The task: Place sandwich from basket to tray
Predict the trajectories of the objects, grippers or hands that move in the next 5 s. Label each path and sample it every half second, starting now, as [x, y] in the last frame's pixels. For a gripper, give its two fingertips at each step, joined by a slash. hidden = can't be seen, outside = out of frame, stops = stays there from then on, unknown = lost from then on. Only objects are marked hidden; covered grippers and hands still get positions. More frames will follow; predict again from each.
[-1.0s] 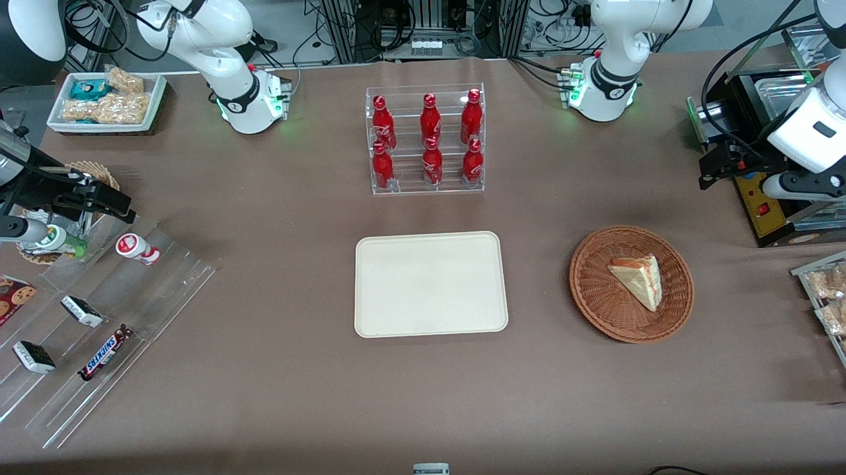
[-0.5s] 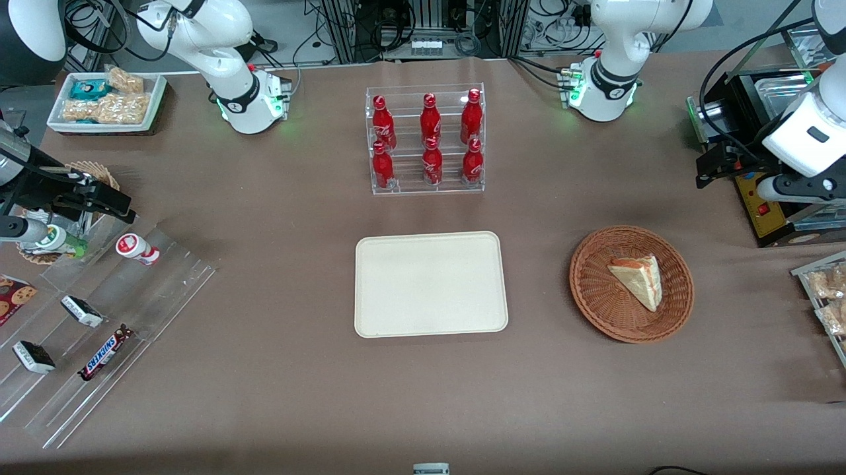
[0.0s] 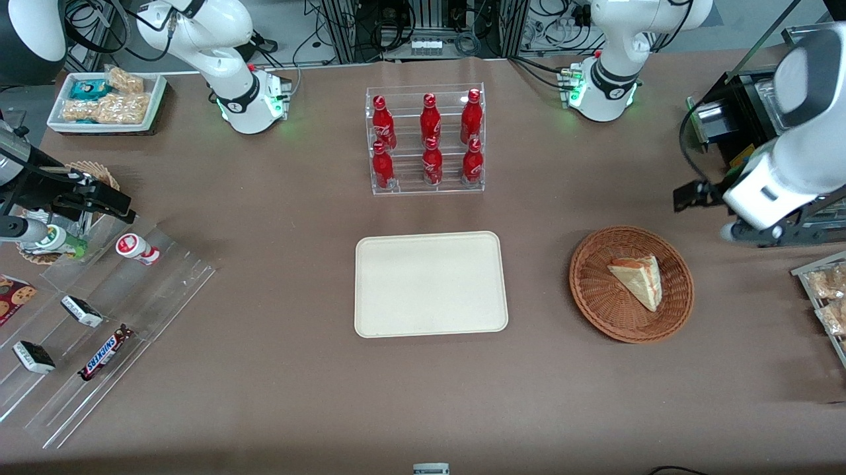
triangular sandwich: [638, 280] [638, 280] [638, 280] [638, 280] [638, 281] [610, 287] [514, 293] [468, 290] [431, 288] stops
gripper: [679, 207]/[729, 209] [644, 257]/[686, 256] [643, 274]/[675, 256] [641, 285]/[661, 258] [641, 279]/[649, 266] [615, 282]/[622, 274] [512, 279]/[517, 276] [444, 272]/[449, 271] [430, 276]/[441, 275] [422, 268]/[461, 261] [498, 260]/[542, 248]

